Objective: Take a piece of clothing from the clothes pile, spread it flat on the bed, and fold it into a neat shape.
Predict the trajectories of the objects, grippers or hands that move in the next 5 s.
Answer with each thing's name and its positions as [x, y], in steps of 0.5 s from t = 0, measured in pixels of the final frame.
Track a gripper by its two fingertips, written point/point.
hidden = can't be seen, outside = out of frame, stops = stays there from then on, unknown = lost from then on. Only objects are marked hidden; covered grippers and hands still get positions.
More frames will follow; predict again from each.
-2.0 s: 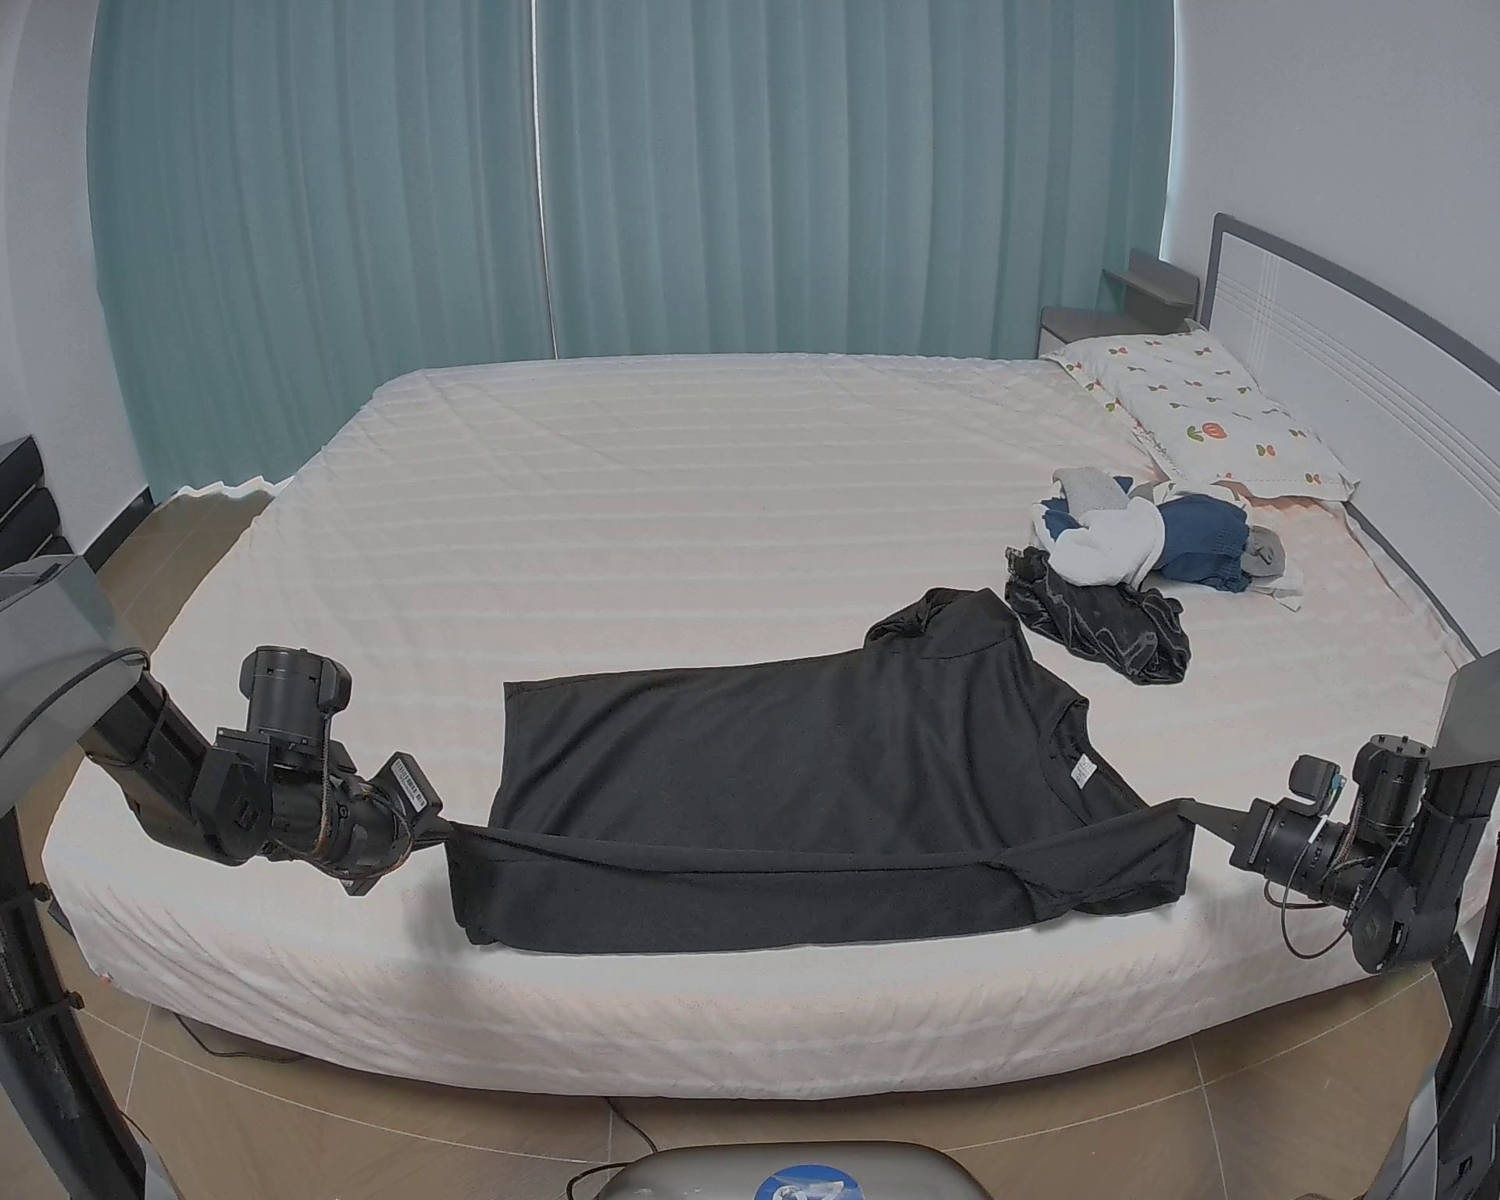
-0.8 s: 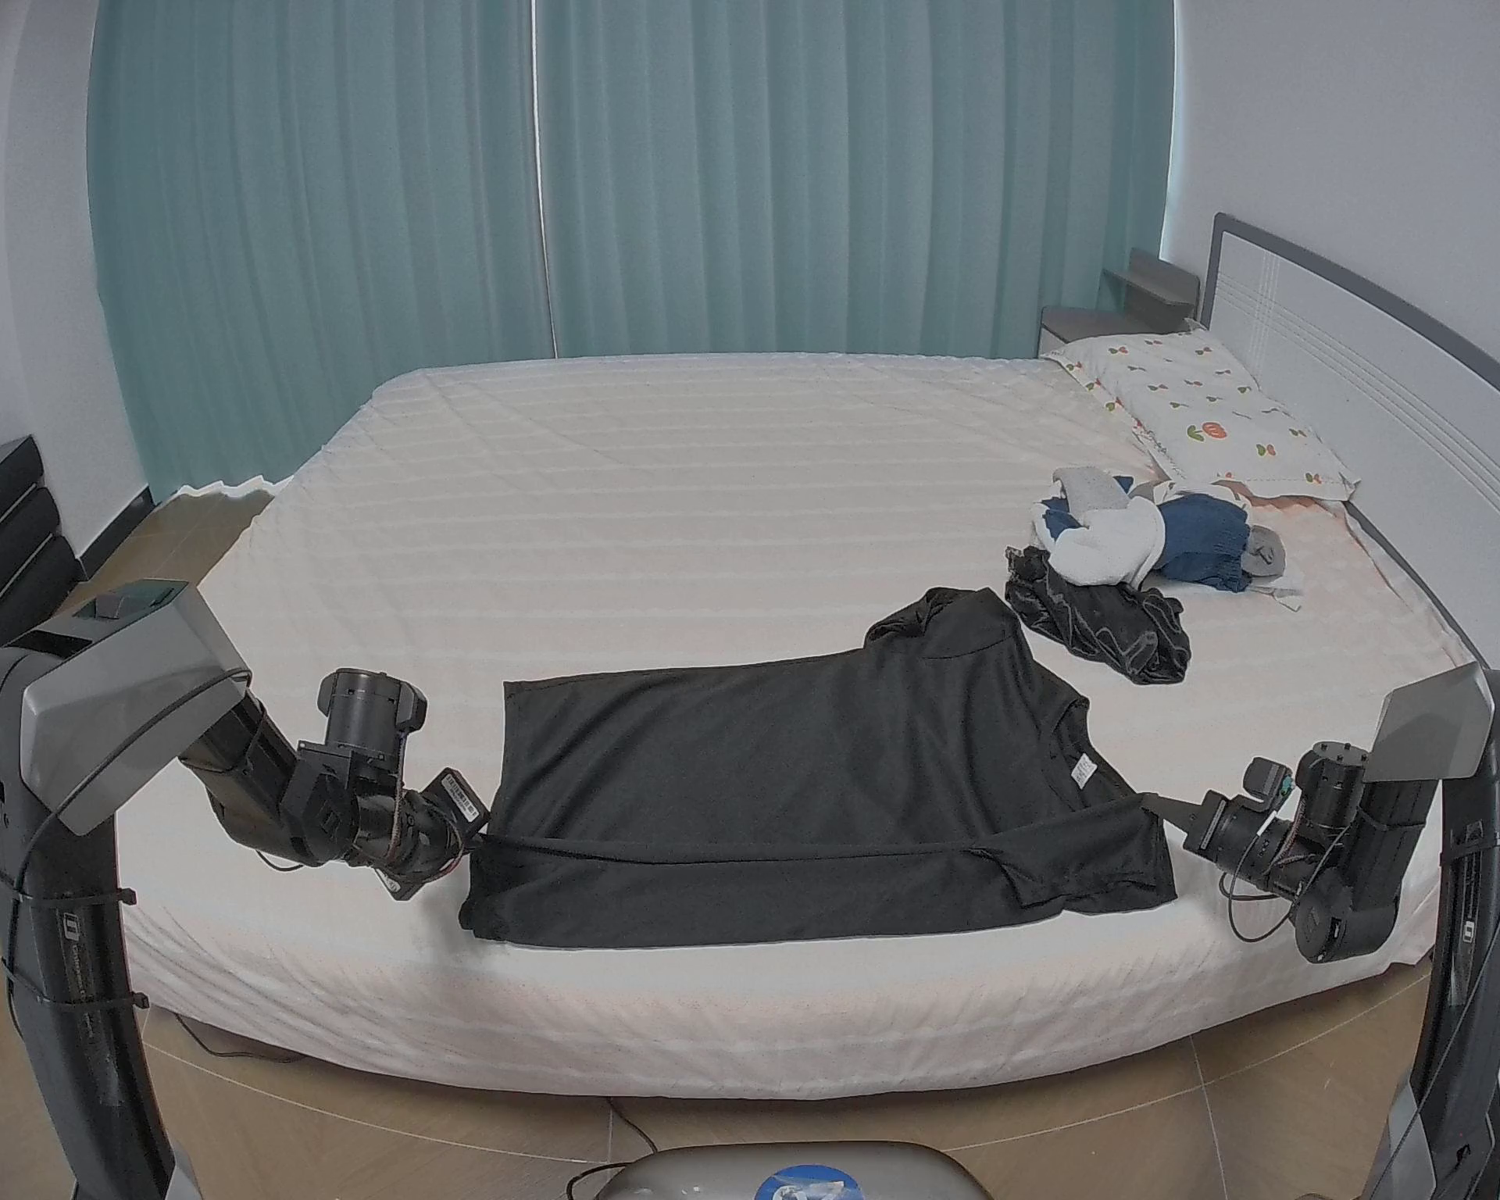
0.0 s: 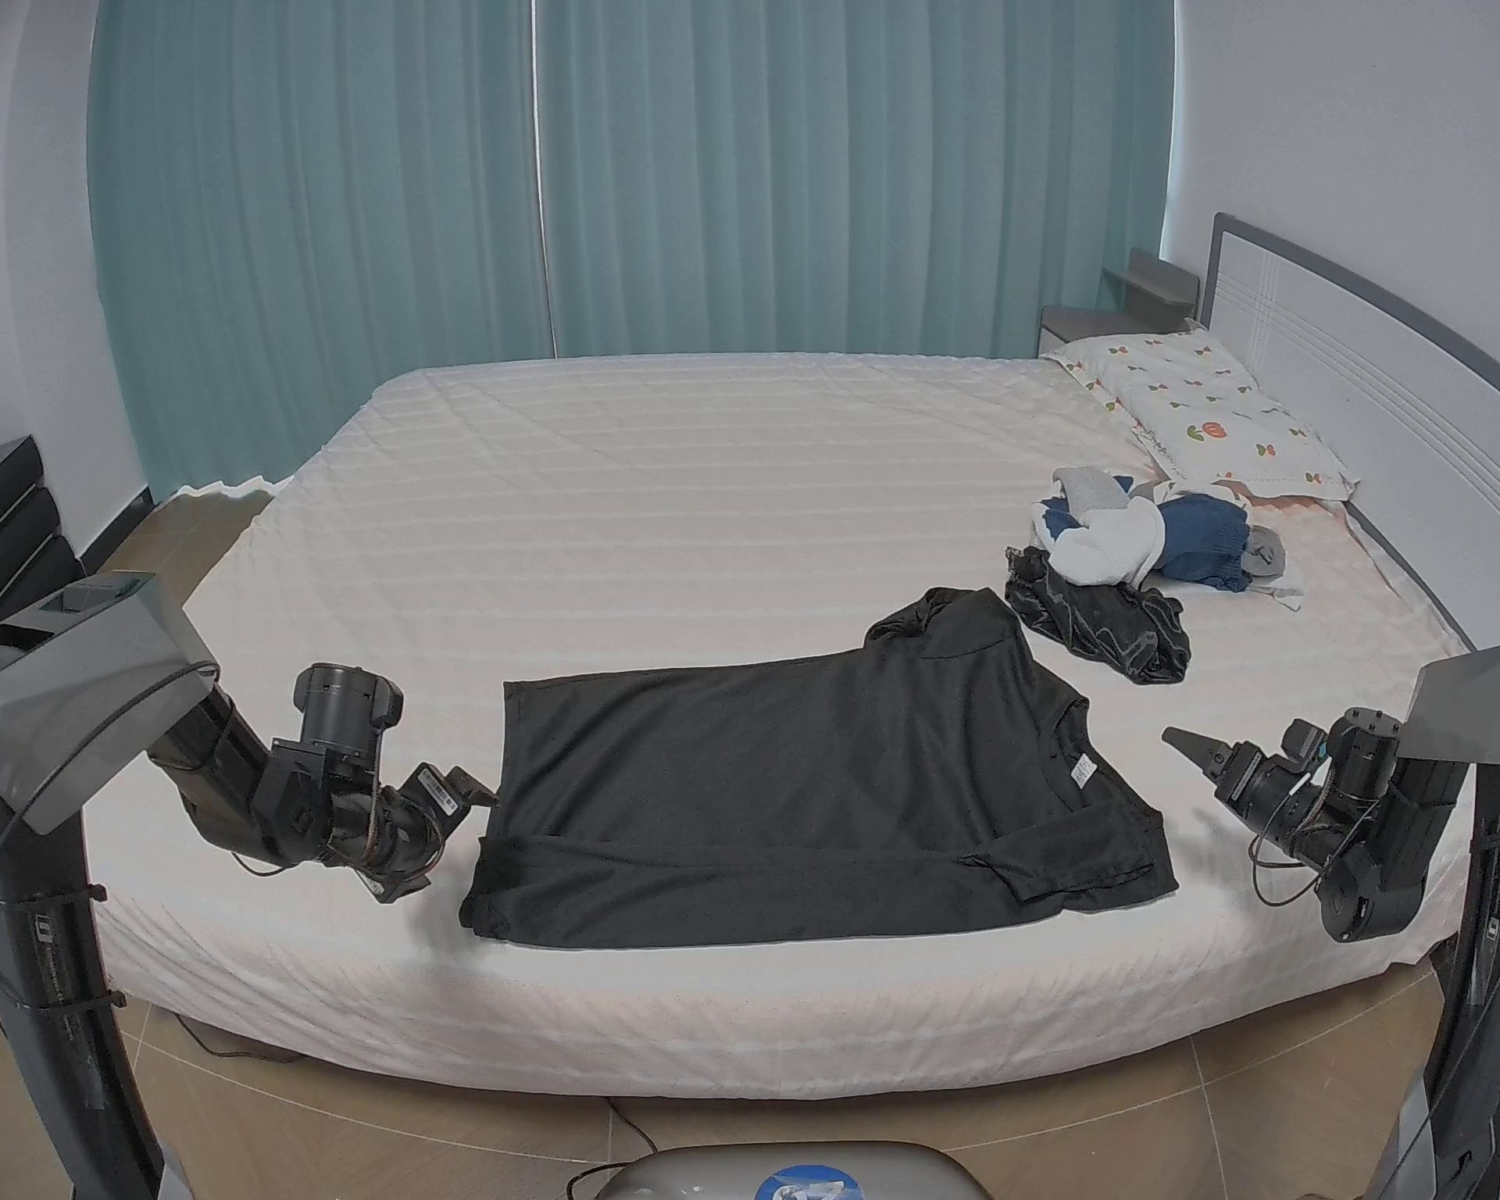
black T-shirt: [827, 790] [832, 818] [832, 834] [832, 834] [832, 834] [832, 834] [832, 834] [832, 834] [832, 834] [834, 834] [834, 863]
robot's right gripper: [1171, 727]/[1209, 763] [1130, 791]/[1169, 855] [1098, 864]/[1143, 933] [1085, 857]/[1130, 929] [1080, 863]/[1125, 935] [1101, 888]/[1113, 906] [1111, 876]/[1113, 880] [1113, 866]/[1116, 869] [1093, 896]/[1153, 949] [1132, 843]/[1179, 896] [1126, 835]/[1174, 866]

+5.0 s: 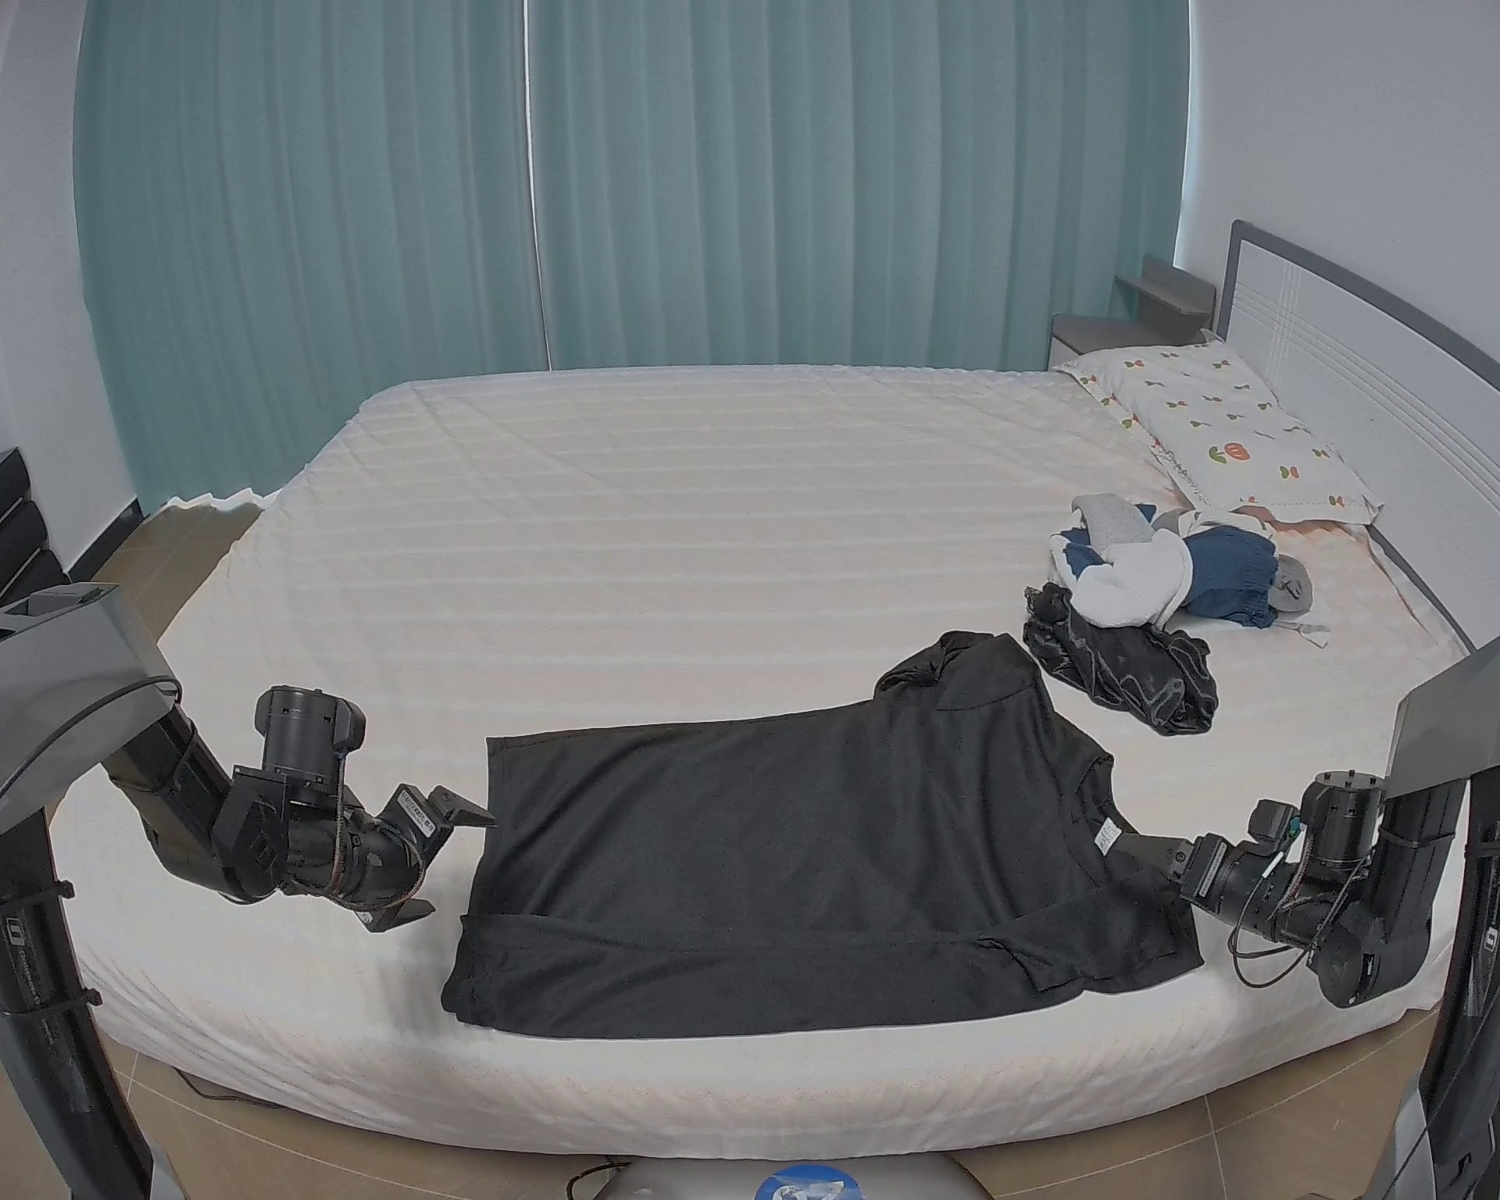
robot's left gripper: [434, 903]/[492, 821] [434, 904]/[492, 822] [435, 903]/[493, 821] [444, 904]/[517, 838] [450, 919]/[531, 864] [481, 907]/[495, 899] [466, 904]/[471, 901] [432, 880]/[436, 877] [453, 873]/[457, 870] [458, 886]/[462, 883] [455, 895]/[469, 885]
robot's right gripper: [1126, 835]/[1174, 866] [1111, 864]/[1157, 888] [1157, 871]/[1160, 873] [1158, 875]/[1161, 876] [1157, 875]/[1160, 876] [1157, 876]/[1160, 878] [1164, 867]/[1166, 869] [1178, 849]/[1181, 850] [1178, 846]/[1180, 848] [1166, 848]/[1168, 849] [1148, 849]/[1163, 859]

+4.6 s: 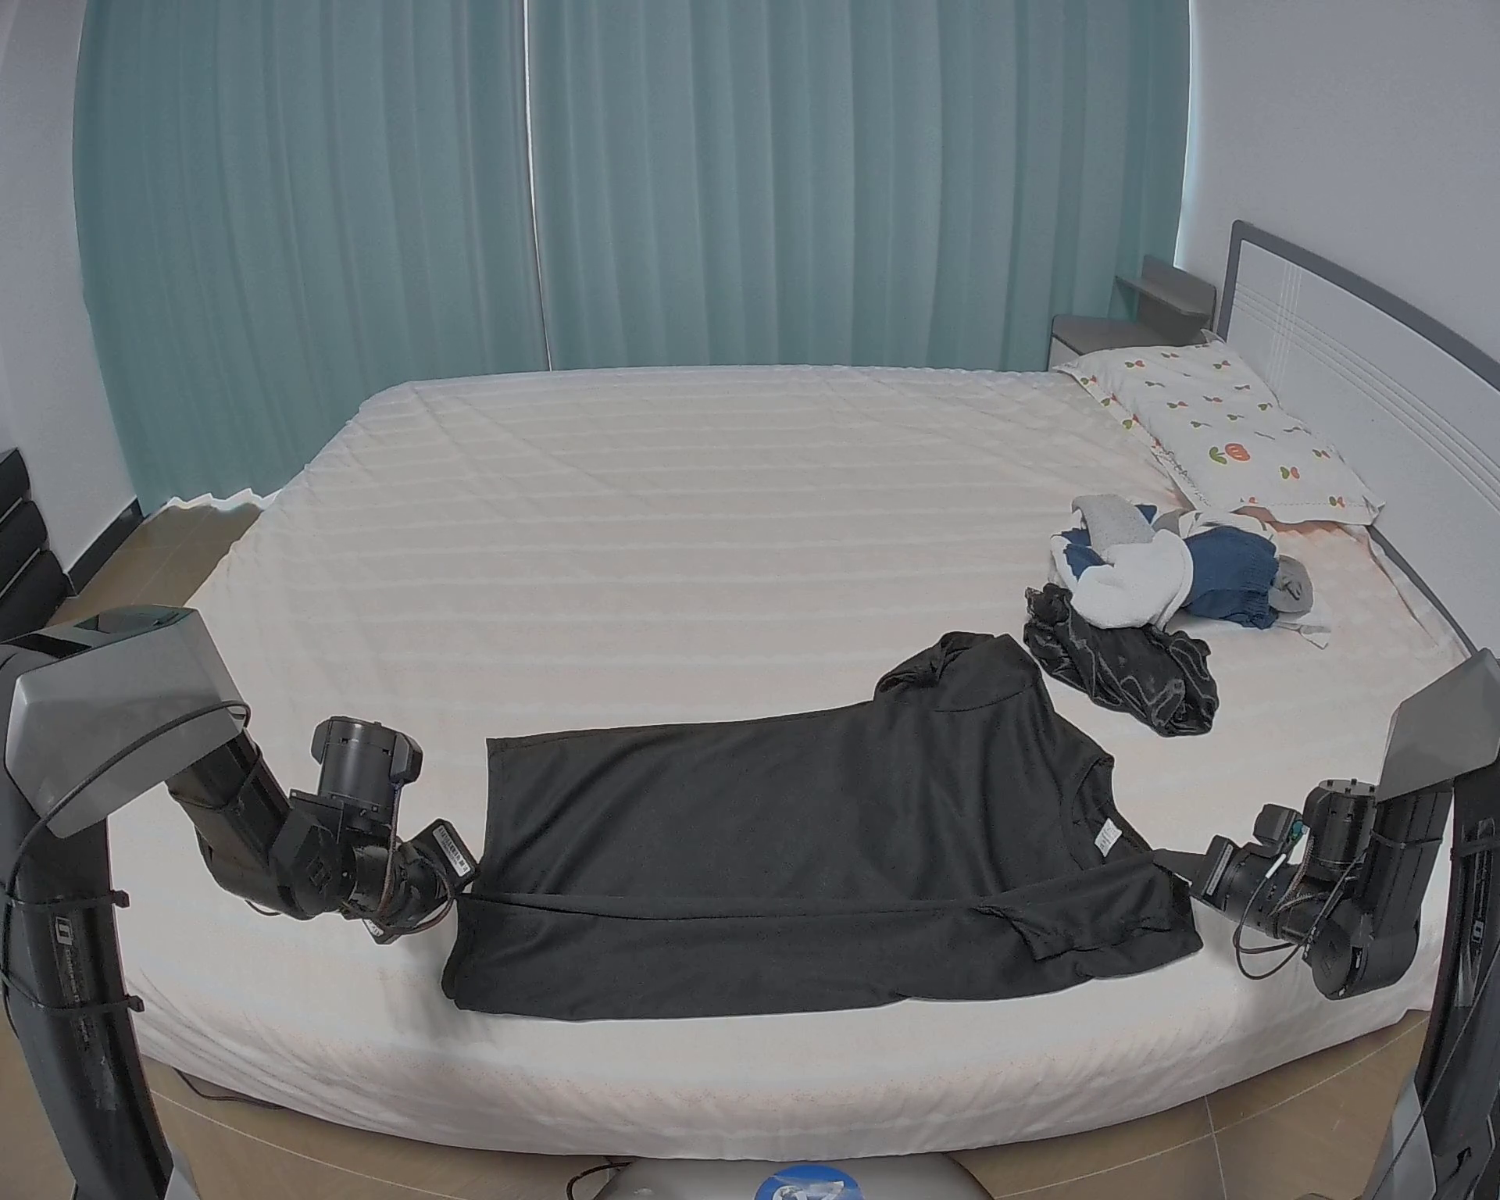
black T-shirt: [832, 855] [832, 859] [832, 863] [834, 886] [834, 894] stops
robot's left gripper: [457, 888]/[462, 885] [442, 906]/[482, 875] [413, 929]/[489, 869] [416, 912]/[487, 847] [415, 857]/[482, 786] [424, 841]/[491, 771] [448, 799]/[516, 738] [465, 781]/[532, 728] [467, 793]/[536, 745] [490, 787]/[512, 772] [492, 786]/[496, 784]
robot's right gripper: [1163, 848]/[1165, 850] [1140, 844]/[1173, 865] [1191, 785]/[1222, 835] [1190, 786]/[1222, 836] [1187, 793]/[1219, 843] [1179, 801]/[1212, 850] [1175, 803]/[1208, 853] [1171, 805]/[1205, 854] [1165, 808]/[1199, 857] [1164, 807]/[1199, 856] [1125, 777]/[1169, 823]

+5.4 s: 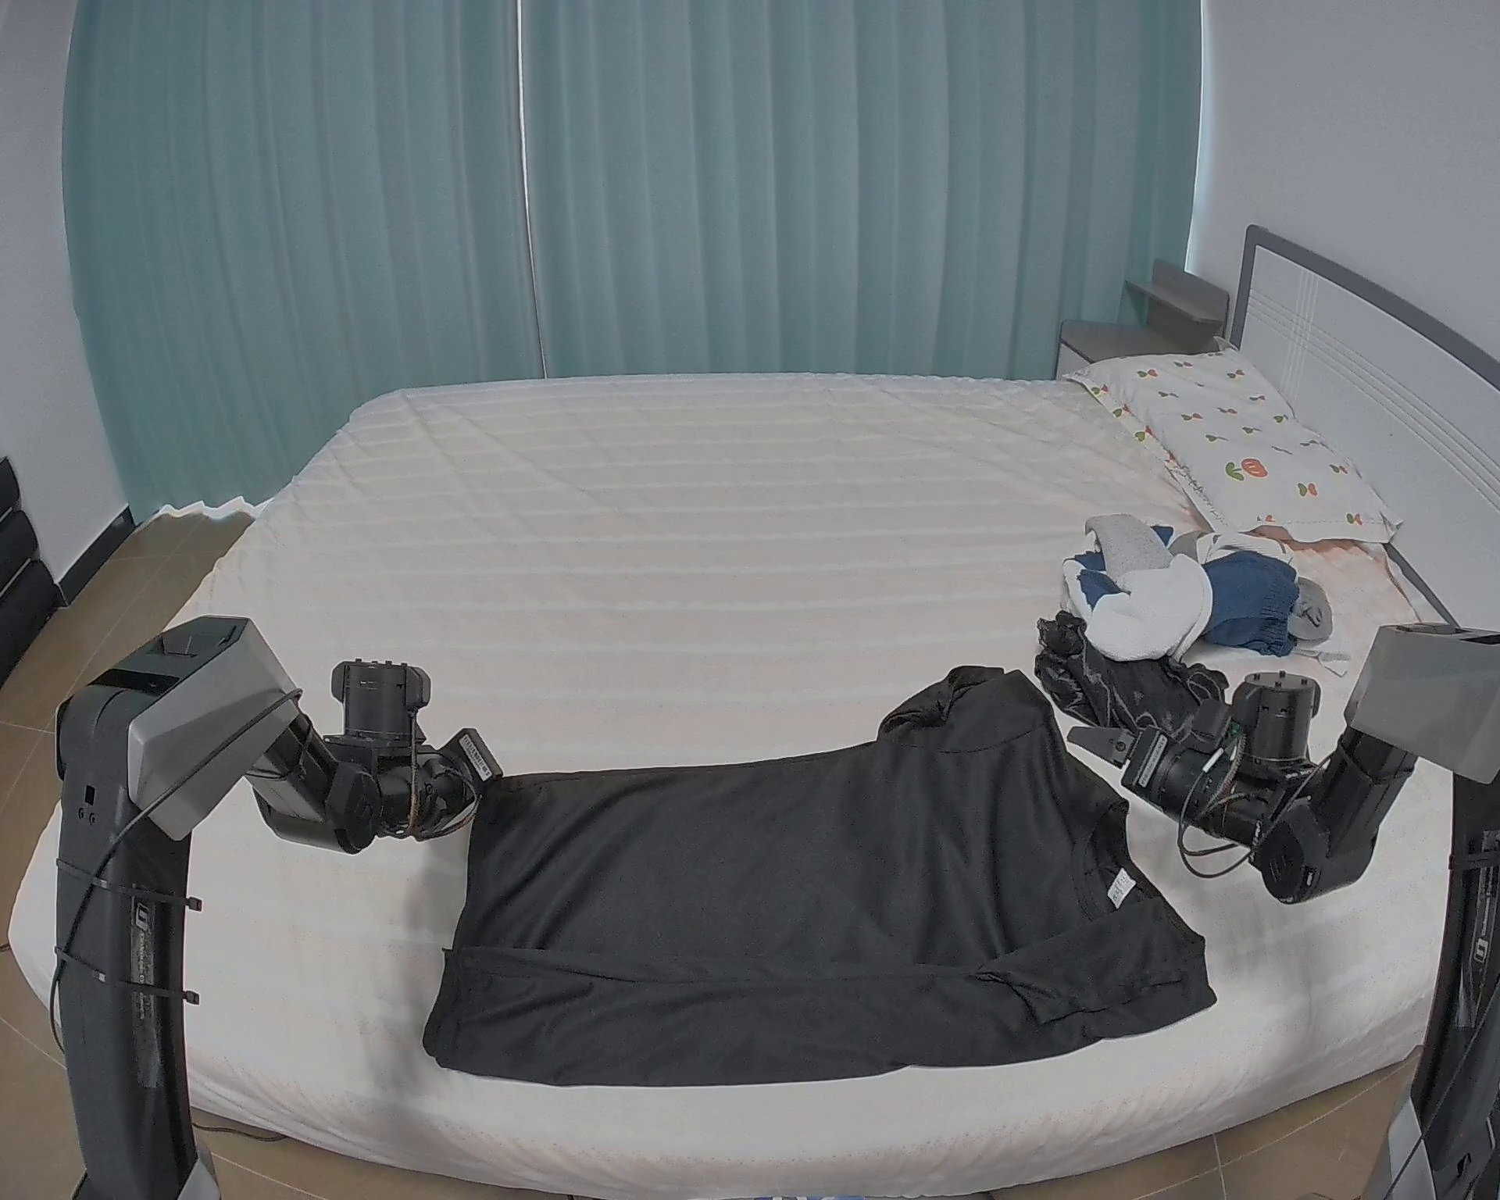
black T-shirt: [834, 905] [832, 903] [830, 902] [830, 902] [830, 902] [823, 895] [819, 885] [815, 880] [813, 877] [813, 881] [813, 893]
robot's left gripper: [493, 779]/[496, 776] [487, 774]/[491, 771] [482, 770]/[485, 767] [479, 768]/[482, 765] [478, 766]/[482, 763] [465, 740]/[468, 736] [452, 723]/[456, 719] [438, 709]/[442, 706] [429, 700]/[433, 696] [440, 716]/[444, 712] [441, 719]/[444, 715]
robot's right gripper: [1076, 726]/[1130, 765] [1039, 692]/[1104, 716] [1011, 682]/[1075, 704] [1008, 683]/[1071, 704] [1038, 700]/[1044, 702] [1062, 674]/[1065, 675] [1088, 652]/[1091, 655] [1087, 664]/[1090, 666] [1088, 654]/[1091, 656] [1107, 679]/[1110, 681] [1101, 698]/[1105, 699]

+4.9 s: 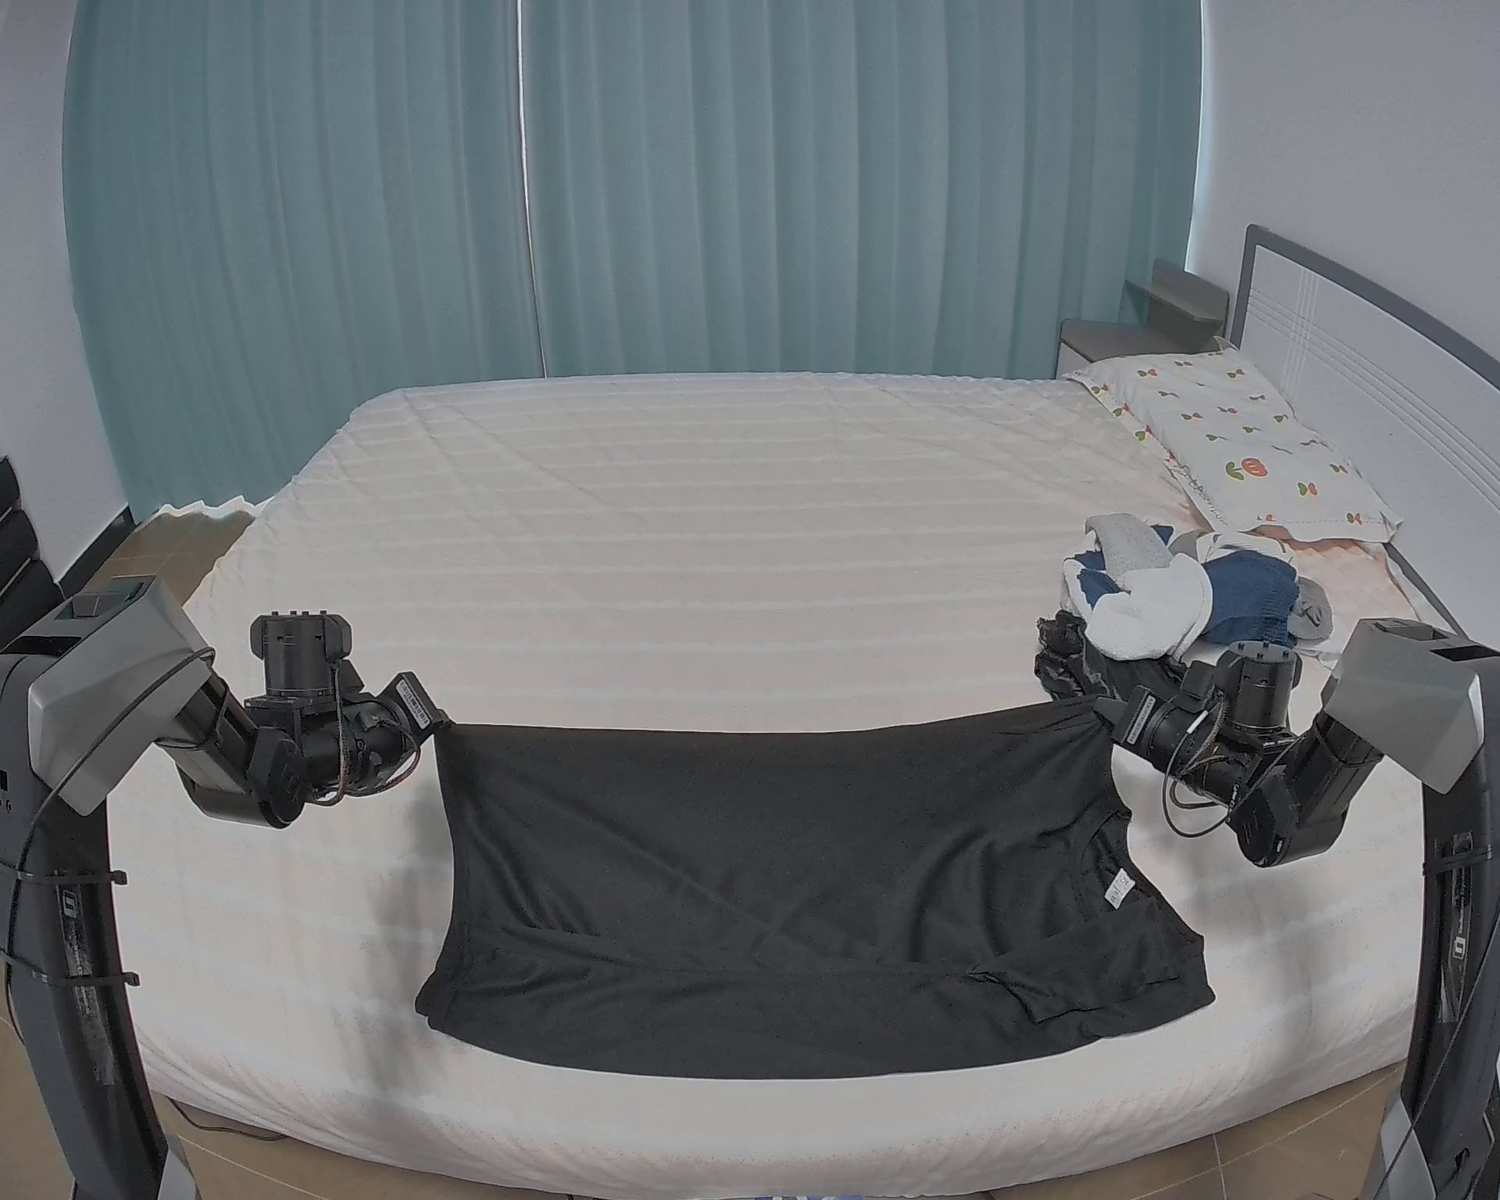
black T-shirt: [813, 891] [813, 905] [814, 906] [815, 907] [817, 911] [818, 918] [820, 927] [824, 939] [825, 947] stops
robot's left gripper: [441, 721]/[444, 717] [446, 728]/[450, 725] [448, 735]/[451, 732] [456, 743]/[459, 741] [456, 759]/[459, 756] [451, 778]/[455, 775] [440, 795]/[444, 793] [435, 829]/[439, 827] [431, 882]/[435, 881] [434, 921]/[438, 921] [399, 929]/[472, 922]
robot's right gripper: [1106, 697]/[1109, 698] [1083, 710]/[1086, 712] [1108, 723]/[1111, 725] [1107, 725]/[1110, 727] [1109, 740]/[1113, 742] [1119, 755]/[1122, 757] [1129, 779]/[1132, 781] [1133, 830]/[1136, 832] [1139, 870]/[1142, 871] [1141, 892]/[1145, 892] [1116, 886]/[1177, 896]

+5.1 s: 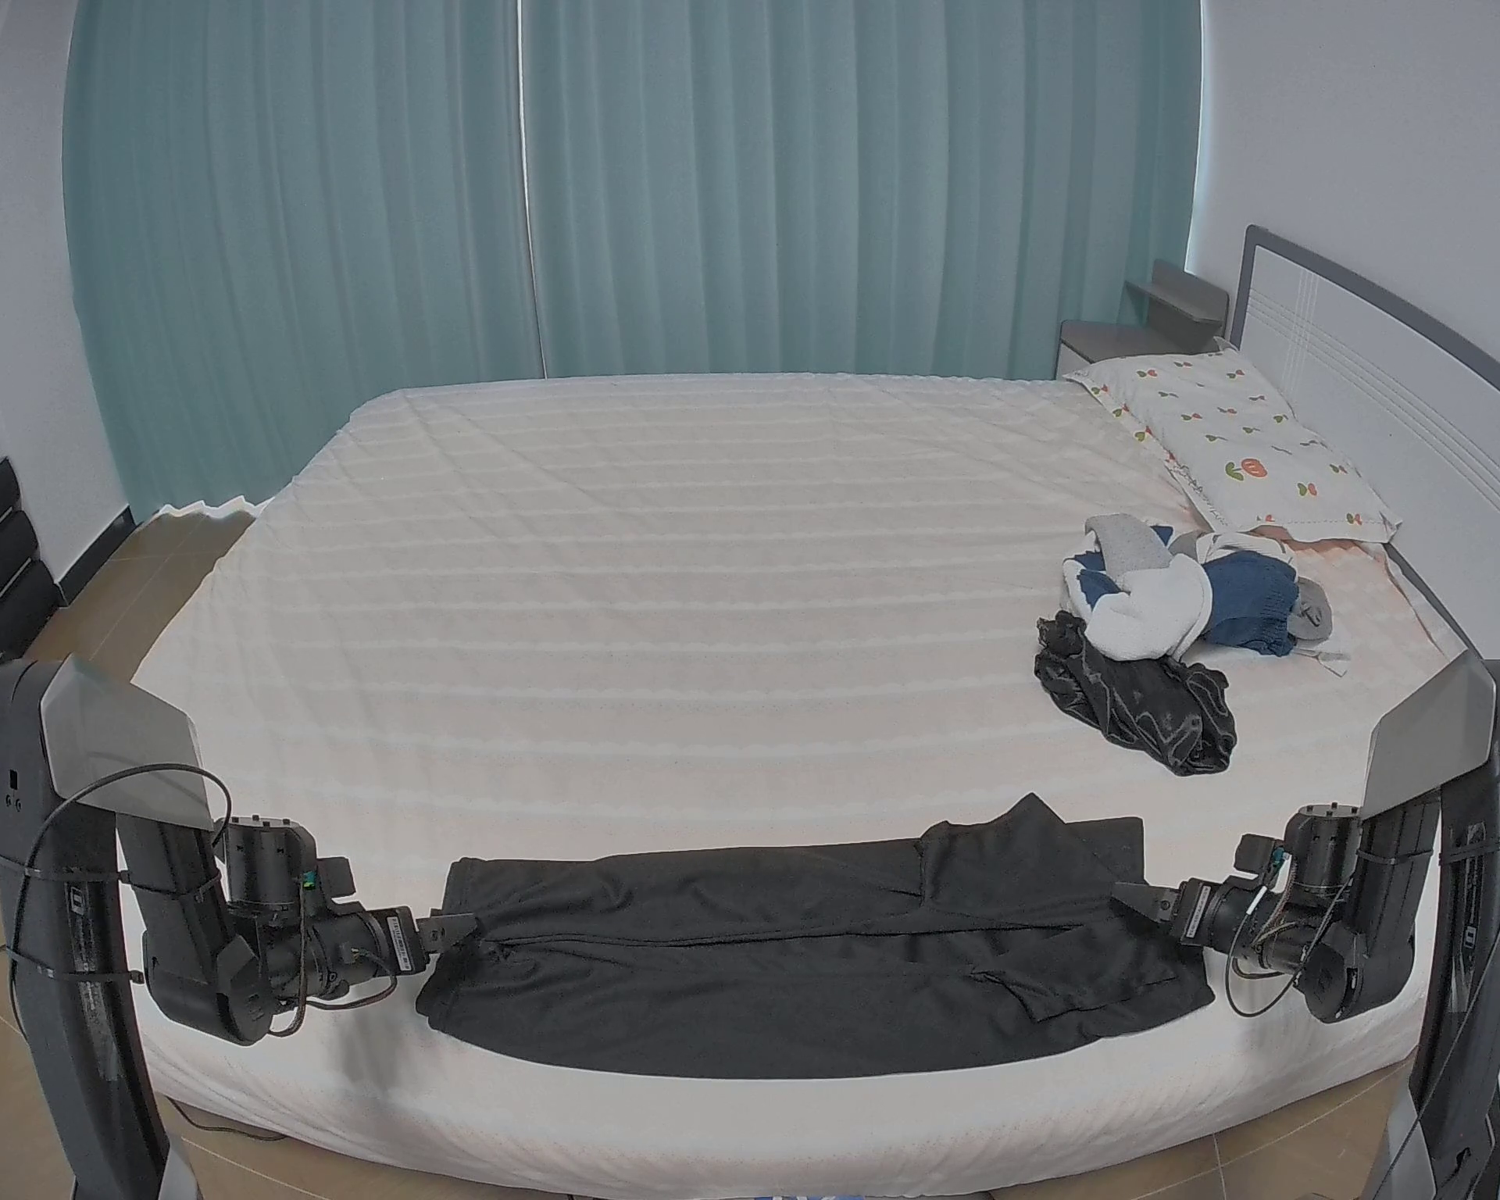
robot's left gripper: [392, 927]/[472, 919] [367, 861]/[437, 827] [439, 840]/[506, 787] [447, 859]/[519, 812] [463, 861]/[497, 843] [460, 845]/[465, 841] [456, 841]/[461, 837] [457, 839]/[461, 835] [456, 838]/[460, 834] [451, 836]/[456, 832] [427, 843]/[487, 789]
robot's right gripper: [1122, 880]/[1183, 891] [1173, 803]/[1219, 833] [1140, 758]/[1178, 805] [1128, 781]/[1166, 828] [1131, 786]/[1169, 834] [1131, 786]/[1168, 834] [1116, 785]/[1155, 832] [1112, 789]/[1142, 825] [1139, 776]/[1141, 779] [1147, 766]/[1149, 768] [1128, 753]/[1161, 795]

